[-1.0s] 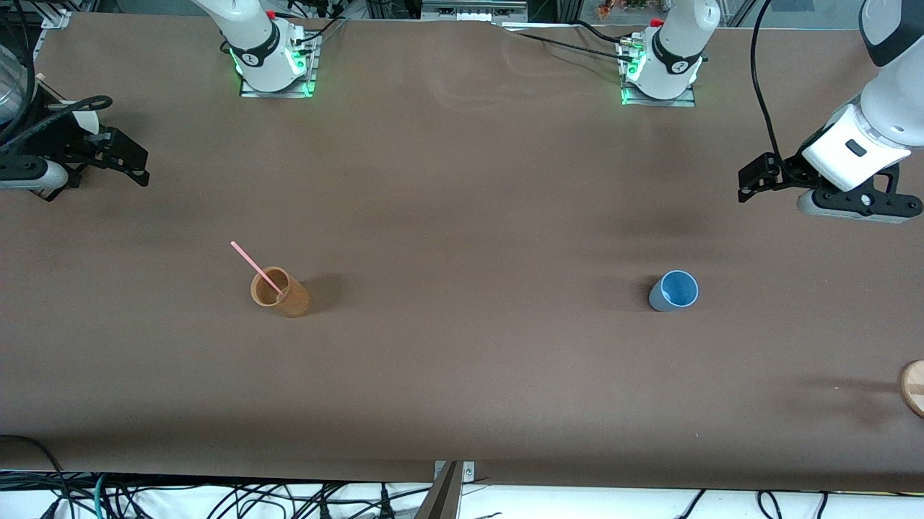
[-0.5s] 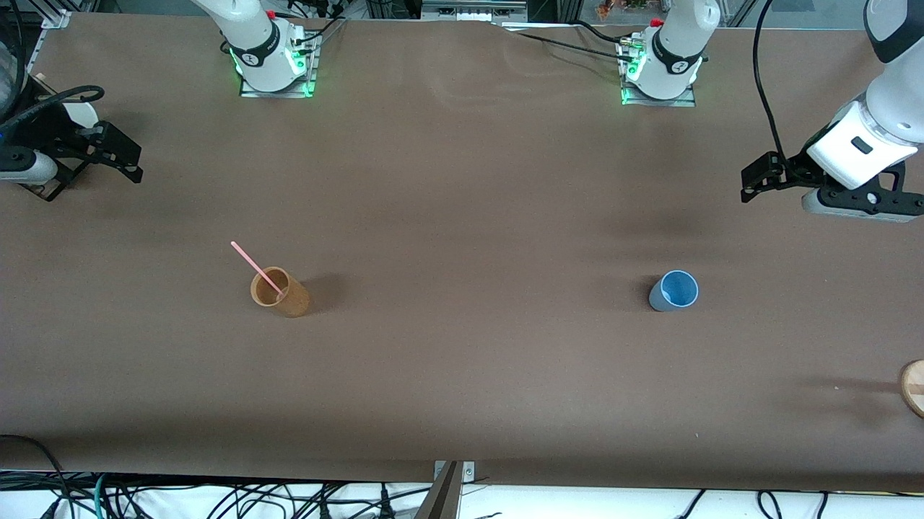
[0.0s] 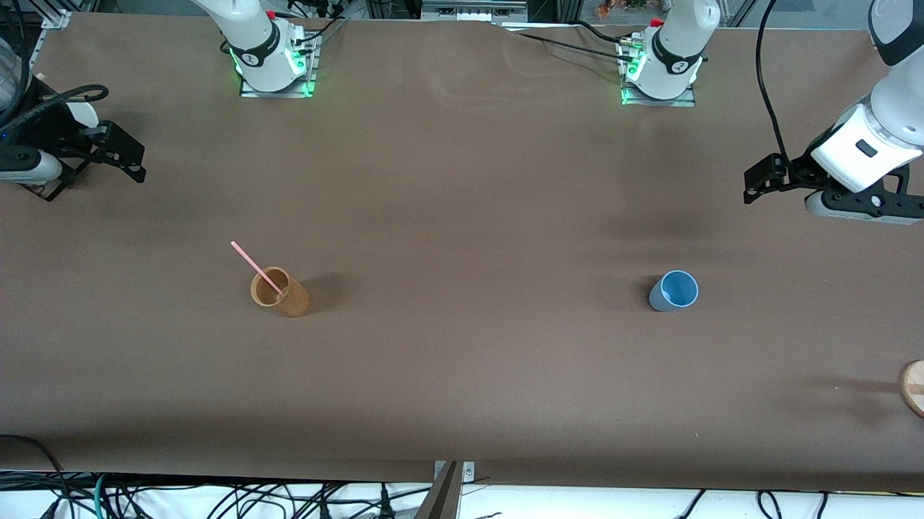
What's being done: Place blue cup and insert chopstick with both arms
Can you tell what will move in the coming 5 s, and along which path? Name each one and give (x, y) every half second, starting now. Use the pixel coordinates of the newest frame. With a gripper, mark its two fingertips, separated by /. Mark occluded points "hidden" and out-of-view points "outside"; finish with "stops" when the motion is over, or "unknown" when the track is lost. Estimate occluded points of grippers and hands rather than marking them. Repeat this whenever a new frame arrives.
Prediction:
blue cup: (673, 291) (673, 291) (673, 291) (673, 291) (673, 291) (673, 291) (673, 291) (673, 291) (625, 282) (578, 269) (544, 253)
robot's left gripper: (747, 198)/(803, 204) (744, 193)/(799, 199) (740, 197)/(794, 203) (741, 202)/(795, 208) (738, 206)/(792, 213) (731, 211)/(783, 218) (683, 274)/(723, 291) (674, 290)/(696, 305) (669, 301)/(671, 303) (561, 264)/(563, 266) (513, 242)/(528, 249)
robot's right gripper: (77, 179)/(140, 178) (78, 180)/(141, 179) (100, 188)/(161, 185) (113, 180)/(172, 175) (116, 174)/(176, 168) (122, 166)/(180, 161) (152, 196)/(207, 188) (201, 252)/(248, 241) (224, 265)/(263, 252) (242, 270)/(267, 260) (253, 267)/(257, 265)

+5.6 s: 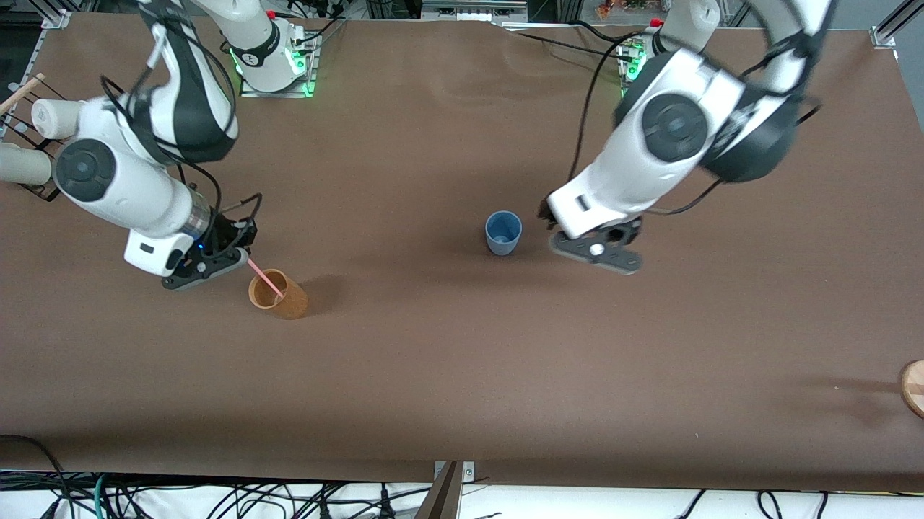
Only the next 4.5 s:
pink chopstick: (258, 268) (289, 226) (394, 196) (478, 177) (504, 182) (503, 192) (502, 202) stops
robot's left gripper: (555, 224)/(603, 238) (692, 235)/(748, 236) (723, 199)/(776, 196) (722, 187)/(774, 185) (721, 178)/(774, 176) stops
robot's right gripper: (241, 251)/(245, 249) (248, 193)/(252, 191) (393, 168)/(397, 168) (477, 148)/(481, 148) (501, 159)/(505, 159) (499, 173)/(503, 173) (494, 184)/(511, 186) (452, 203)/(498, 209) (250, 208)/(302, 202) (148, 182)/(203, 170)

